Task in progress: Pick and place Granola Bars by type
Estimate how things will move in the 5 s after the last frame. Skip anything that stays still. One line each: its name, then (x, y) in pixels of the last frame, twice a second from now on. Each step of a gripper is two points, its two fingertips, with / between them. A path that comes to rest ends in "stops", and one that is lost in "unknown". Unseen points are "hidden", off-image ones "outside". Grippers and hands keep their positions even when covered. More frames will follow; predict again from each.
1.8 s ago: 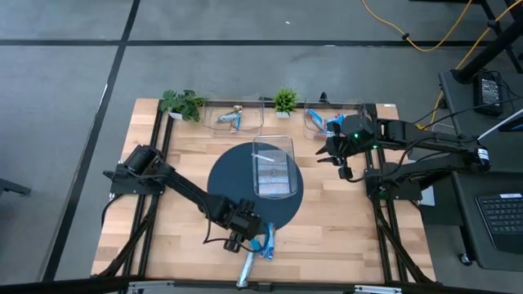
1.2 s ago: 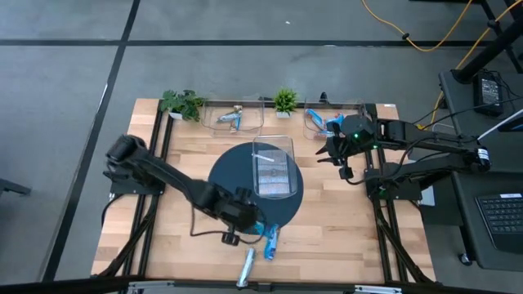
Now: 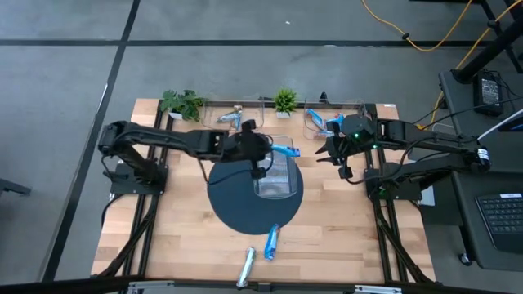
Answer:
teal and silver granola bar: (284, 150) (289, 161) (279, 158) (277, 162) (274, 166) (274, 167) (273, 166) stops
robot's left gripper: (273, 148)/(273, 148) (278, 156)/(278, 156) (268, 153)/(268, 154) (267, 156)/(267, 156) (267, 161)/(267, 162) (267, 161)/(267, 162) (267, 160)/(267, 163) (276, 155)/(275, 160) (280, 155)/(280, 160) (262, 148)/(263, 151) (246, 139)/(247, 142)
robot's right gripper: (317, 161)/(316, 154) (319, 162)/(317, 156) (319, 162)/(317, 156) (319, 162)/(317, 156) (319, 162)/(317, 156) (319, 162)/(317, 155) (319, 162)/(317, 155) (320, 163)/(318, 157) (318, 173)/(315, 167) (302, 180)/(298, 173) (306, 208)/(293, 197)

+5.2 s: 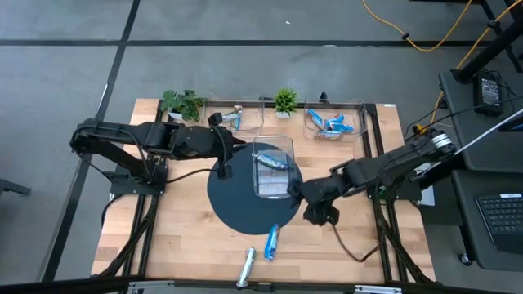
blue granola bar: (271, 242) (271, 242) (271, 242) (274, 242) (278, 240) (288, 220) (304, 184) (305, 158) (288, 142) (276, 153) (272, 167)
robot's right gripper: (304, 217)/(291, 207) (292, 228)/(278, 220) (281, 234)/(269, 225) (280, 233)/(271, 227) (281, 230)/(280, 229) (293, 212)/(293, 212) (320, 177)/(320, 177) (323, 154)/(323, 153) (303, 135)/(303, 135) (289, 148)/(289, 147) (284, 158)/(284, 157)

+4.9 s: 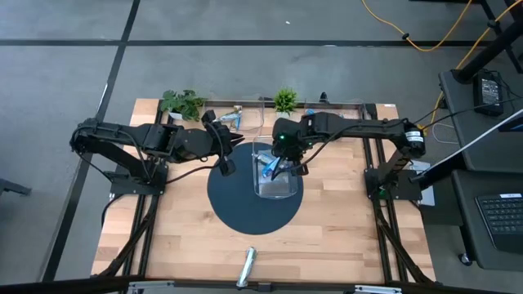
blue granola bar: (272, 166) (270, 172) (269, 178) stops
robot's left gripper: (243, 136)/(243, 137) (243, 136)/(243, 138) (243, 136)/(243, 138) (243, 138)/(244, 139) (243, 139)/(244, 141) (242, 168)/(242, 169) (237, 226)/(237, 228) (241, 261)/(242, 263) (249, 264)/(254, 273) (246, 260)/(254, 270) (243, 259)/(248, 265)
robot's right gripper: (284, 158)/(284, 157) (284, 166)/(284, 165) (281, 172)/(281, 172) (281, 175)/(281, 175) (282, 173)/(281, 168) (300, 143)/(301, 137) (316, 144)/(316, 138) (308, 146)/(308, 141) stops

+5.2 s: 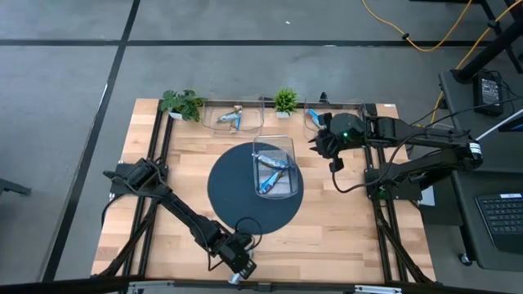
silver granola bar: (243, 267) (247, 259) (247, 235) (242, 186) (235, 136) (228, 107) (225, 91) (225, 99) (227, 110) (228, 118) (227, 121)
robot's left gripper: (244, 261)/(247, 264) (250, 263)/(250, 263) (253, 239)/(253, 239) (244, 193)/(244, 193) (235, 137)/(235, 137) (228, 108)/(228, 108) (226, 91)/(226, 91) (228, 96)/(228, 96) (229, 107)/(229, 107) (230, 111)/(231, 114) (246, 109)/(246, 114)

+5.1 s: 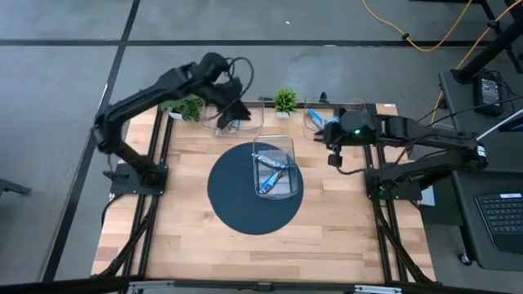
robot's left gripper: (250, 114)/(250, 119) (255, 176)/(255, 176) (236, 183)/(236, 183) (212, 161)/(212, 162) (213, 163)/(213, 163) (208, 157)/(208, 158) stops
robot's right gripper: (314, 140)/(314, 135) (333, 135)/(333, 135) (334, 144)/(334, 144) (334, 144)/(334, 143) (334, 144)/(334, 143) (334, 145)/(334, 144) (350, 142)/(350, 142) (338, 153)/(338, 153) (333, 161)/(333, 161) (326, 170)/(326, 170) (328, 176)/(328, 175)

